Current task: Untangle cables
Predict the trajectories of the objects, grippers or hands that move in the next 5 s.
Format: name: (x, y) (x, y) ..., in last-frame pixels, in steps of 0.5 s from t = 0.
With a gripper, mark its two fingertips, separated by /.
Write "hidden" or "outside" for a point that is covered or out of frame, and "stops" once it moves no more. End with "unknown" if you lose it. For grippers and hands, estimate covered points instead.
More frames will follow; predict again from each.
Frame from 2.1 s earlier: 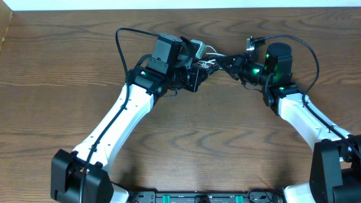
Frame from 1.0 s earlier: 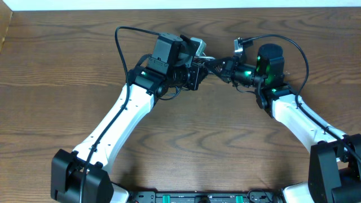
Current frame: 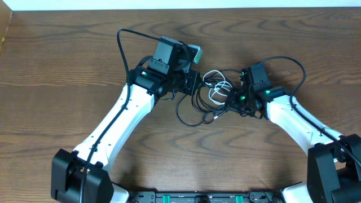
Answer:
robot's left gripper: (200, 80)/(201, 80) (200, 80)/(201, 80) (207, 84)/(208, 85) (204, 86)/(204, 86) (198, 87)/(199, 88) stops
robot's right gripper: (226, 104)/(227, 105) (222, 101)/(239, 107) (232, 102)/(235, 103) (231, 105)/(237, 105) (230, 106)/(234, 105) (228, 107)/(230, 106) (227, 108)/(228, 108) (225, 109)/(225, 109) (223, 106)/(223, 106) (224, 88)/(224, 88) (230, 105)/(238, 104)

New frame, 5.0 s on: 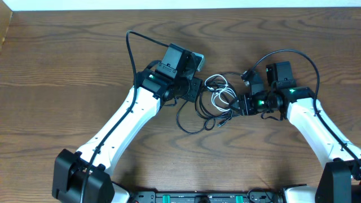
black cable: (209, 103) (209, 103) (209, 103) (208, 103) (204, 104) (201, 99) (204, 86) (205, 79) (202, 72) (213, 94) (213, 94)
white cable: (220, 92) (220, 92) (220, 92) (219, 92) (215, 94) (214, 84) (216, 72) (214, 65) (210, 60) (218, 84) (218, 84)
robot's right gripper: (230, 105)/(238, 104) (228, 111)/(236, 108) (227, 112)/(232, 110) (225, 112)/(230, 110) (225, 113)/(225, 113) (220, 100)/(220, 100) (227, 77)/(227, 77) (223, 67)/(223, 67) (219, 61)/(219, 61) (218, 57)/(218, 57) (217, 65)/(217, 65)

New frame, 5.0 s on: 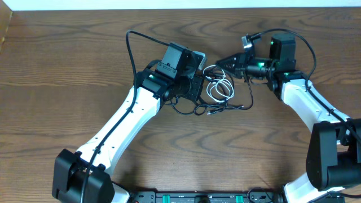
black cable: (213, 94) (213, 94) (213, 94) (213, 94) (212, 94) (204, 90) (206, 76) (208, 70) (212, 70) (215, 74) (215, 75)
white cable: (218, 84) (218, 84) (218, 84) (218, 84) (216, 84) (213, 76) (216, 62) (214, 59) (216, 61) (221, 64) (224, 65)
robot's left gripper: (201, 86)/(202, 87) (197, 88)/(198, 88) (196, 88)/(198, 88) (189, 85)/(200, 89) (187, 84)/(202, 90) (187, 84)/(203, 90) (188, 82)/(210, 91) (195, 81)/(215, 90) (199, 80)/(210, 85) (206, 77)/(207, 78) (216, 78)/(217, 78)
robot's right gripper: (217, 65)/(217, 65) (219, 92)/(225, 95) (216, 108)/(228, 108) (219, 105)/(230, 104) (219, 108)/(219, 108) (216, 92)/(216, 92) (227, 65)/(227, 65) (221, 62)/(221, 62) (225, 61)/(225, 61) (232, 66)/(232, 66) (234, 66)/(234, 66)

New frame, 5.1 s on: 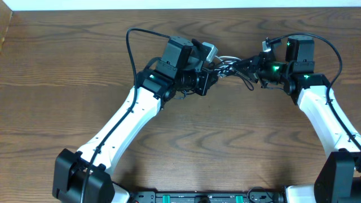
black cable: (215, 75) (212, 80) (210, 82) (208, 83) (206, 84) (205, 85) (209, 87) (217, 90) (216, 92) (218, 97) (216, 96)
white cable: (224, 65) (225, 66) (222, 68) (219, 71) (217, 71) (216, 72) (220, 75) (228, 81) (229, 79) (237, 75) (235, 72)
robot's left gripper: (218, 78)/(219, 79) (227, 82)/(228, 82) (227, 82)/(228, 82) (226, 83)/(227, 83) (225, 83)/(226, 84) (222, 83)/(223, 84) (220, 87)/(221, 87) (220, 87)/(221, 88) (219, 88)/(221, 89) (209, 84)/(230, 95) (229, 74)/(238, 81)
robot's right gripper: (234, 66)/(234, 66) (233, 66)/(233, 66) (232, 66)/(232, 67) (224, 69)/(225, 71) (220, 70)/(221, 72) (218, 72)/(218, 72) (231, 74)/(231, 74) (244, 79)/(244, 79) (243, 73)/(243, 73) (248, 72)/(248, 72) (245, 74)/(245, 74)

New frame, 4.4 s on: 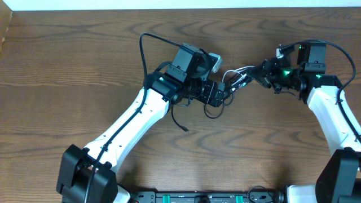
black cable: (218, 98) (216, 96) (214, 94) (212, 92) (210, 93) (206, 94) (205, 95) stops
white cable: (237, 76) (236, 73) (234, 69) (233, 66) (231, 65) (228, 66) (227, 67) (227, 67) stops
robot's left gripper: (209, 85)/(230, 95) (226, 72)/(238, 81) (232, 79)/(238, 84) (232, 80)/(237, 83) (230, 78)/(235, 81) (231, 80)/(234, 82) (231, 80)/(232, 81) (231, 82)/(232, 82) (230, 81)/(231, 82) (228, 80)/(234, 83) (228, 79)/(234, 83)
robot's right gripper: (248, 72)/(248, 72) (248, 74)/(248, 74) (242, 66)/(242, 66) (239, 62)/(239, 62) (236, 62)/(236, 62) (230, 63)/(230, 63) (230, 63)/(230, 63) (227, 66)/(227, 66) stops

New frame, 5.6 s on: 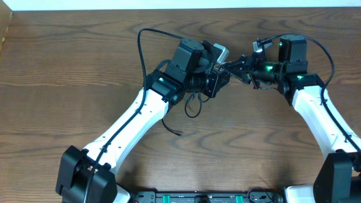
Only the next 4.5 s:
black cable: (202, 95) (204, 96) (206, 97) (207, 95) (209, 94) (208, 95) (208, 96) (207, 98) (207, 100) (208, 101)
white cable: (222, 69) (224, 78) (225, 85) (226, 87) (227, 85) (227, 86) (227, 87) (225, 87) (224, 82) (223, 81)
robot's right gripper: (225, 68)/(225, 68) (225, 67)/(225, 68) (222, 65)/(226, 72) (226, 67)/(230, 74) (230, 67)/(233, 72) (232, 69)/(232, 70) (230, 70)/(230, 70) (230, 69)/(230, 69) stops

